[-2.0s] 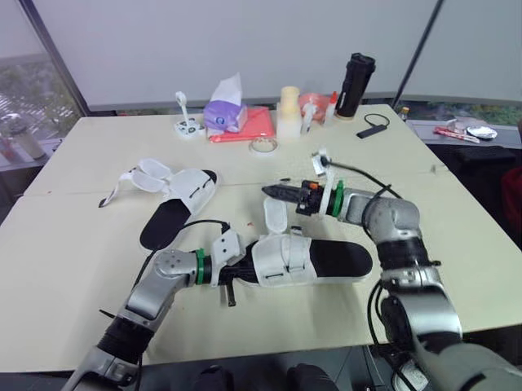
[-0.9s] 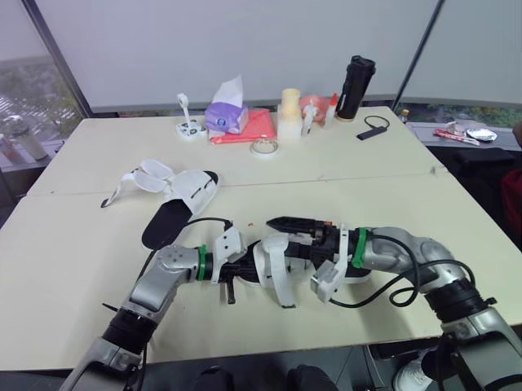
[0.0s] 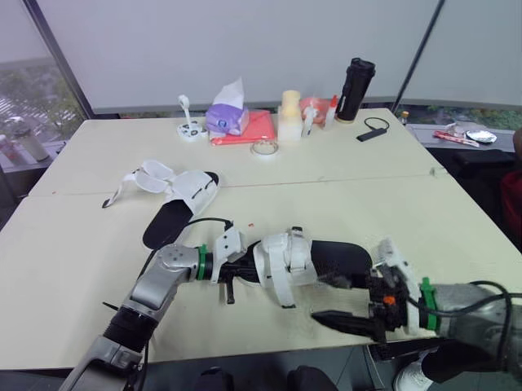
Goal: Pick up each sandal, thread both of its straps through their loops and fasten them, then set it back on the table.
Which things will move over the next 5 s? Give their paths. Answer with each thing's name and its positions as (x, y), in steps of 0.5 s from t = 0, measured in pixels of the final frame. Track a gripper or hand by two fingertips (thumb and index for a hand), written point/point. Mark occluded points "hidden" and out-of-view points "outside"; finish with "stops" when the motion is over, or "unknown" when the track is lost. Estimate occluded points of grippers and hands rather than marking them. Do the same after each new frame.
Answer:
right gripper: (311, 314)/(318, 278) (291, 315)/(301, 286) (274, 299)/(279, 294) (272, 266)/(275, 263) (263, 240)/(267, 238) (268, 245)/(271, 243) (272, 250)/(276, 247) (273, 254)/(276, 251) (271, 258)/(274, 254) (268, 261)/(272, 257) (270, 266)/(273, 262)

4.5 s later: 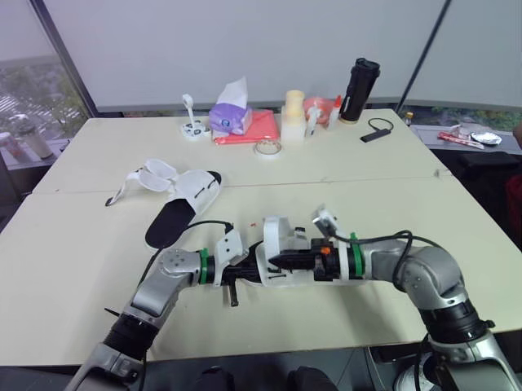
right gripper: (268, 261)/(272, 257) (270, 266)/(273, 262) (272, 271)/(275, 267) (273, 276)/(276, 272) (274, 282)/(276, 277) (270, 273)/(279, 245) (269, 253)/(272, 250) (270, 271)/(275, 264) (286, 295)/(295, 271) (292, 316)/(303, 284) (282, 317)/(296, 287)

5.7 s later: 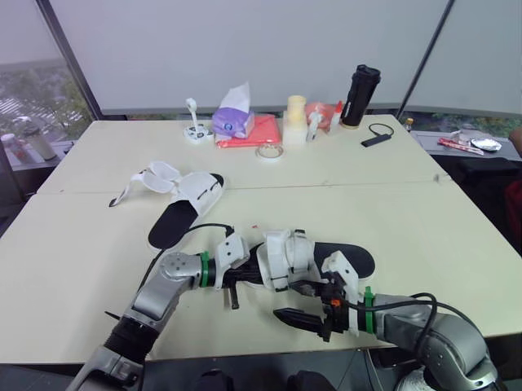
right gripper: (272, 312)/(289, 284) (275, 295)/(280, 288) (287, 328)/(290, 321) (283, 317)/(286, 311) (268, 263)/(271, 260) (278, 241)/(284, 238) (269, 241)/(281, 223) (263, 238)/(269, 231) (265, 229)/(269, 225) (270, 225)/(274, 221) (281, 222)/(288, 217)

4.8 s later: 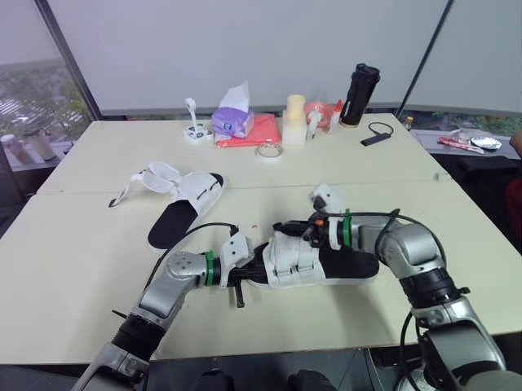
white and black strap sandal: (309, 262) (310, 263) (309, 262) (304, 260) (313, 243) (354, 184) (376, 199) (391, 209) (394, 211) (400, 214) (400, 214)
white and black strap sandal: (181, 207) (182, 207) (179, 207) (172, 206) (174, 204) (174, 203) (171, 204) (171, 204) (173, 204) (179, 202) (180, 203)
left gripper: (283, 268)/(283, 273) (283, 268)/(283, 273) (274, 267)/(274, 271) (247, 254)/(245, 258) (251, 241)/(250, 245) (260, 229)/(259, 233) (259, 223)/(259, 227) (223, 201)/(231, 212) (173, 175)/(190, 198) (179, 174)/(189, 198) (194, 171)/(198, 186)
right gripper: (273, 228)/(277, 225) (292, 213)/(304, 206) (311, 214)/(327, 205) (311, 253)/(319, 252) (295, 230)/(299, 238) (346, 156)/(343, 166) (366, 168)/(364, 177) (354, 200)/(362, 204) (296, 243)/(318, 232) (268, 244)/(288, 222) (270, 225)/(292, 207)

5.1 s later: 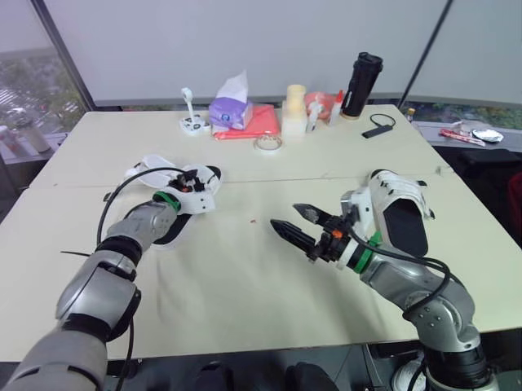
white and black strap sandal: (400, 213) (401, 214) (400, 213) (398, 213) (397, 213) (397, 213) (396, 213) (392, 213) (388, 212) stops
white and black strap sandal: (179, 203) (201, 208) (245, 254) (241, 253) (239, 252) (239, 251) (239, 251) (236, 252) stops
left gripper: (197, 170)/(200, 183) (223, 181)/(223, 188) (273, 247)/(270, 253) (270, 236)/(265, 247) (247, 226)/(245, 250) (209, 211)/(217, 242) (201, 194)/(218, 211) (212, 188)/(221, 200) (223, 182)/(225, 190) (237, 181)/(236, 186) (247, 188)/(246, 193)
right gripper: (270, 221)/(293, 204) (300, 204)/(323, 192) (315, 210)/(335, 197) (312, 216)/(333, 203) (310, 234)/(327, 220) (299, 259)/(308, 251) (282, 262)/(285, 267) (273, 262)/(275, 267) (263, 262)/(264, 267) stops

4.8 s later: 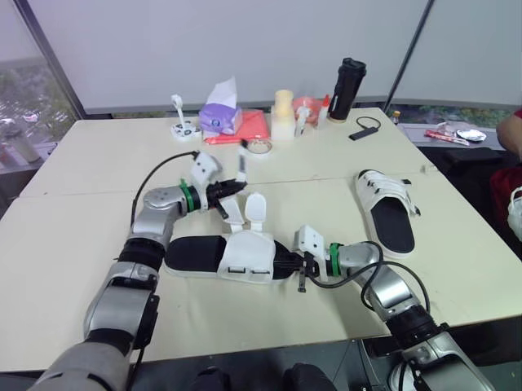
left gripper: (246, 182)/(245, 187) (249, 198)/(247, 203) (225, 185)/(232, 201) (201, 173)/(217, 198) (221, 202)/(233, 217) (255, 224)/(255, 230) (268, 221)/(266, 225) (257, 207)/(254, 212) (253, 191)/(251, 195) (262, 200)/(260, 204) (271, 199)/(270, 204)
human hand: outside outside outside outside outside (520, 187)/(516, 191) (519, 187)/(512, 189) (520, 173)/(517, 178) (520, 175)/(517, 181) (515, 166)/(508, 172) (505, 154)/(498, 159)

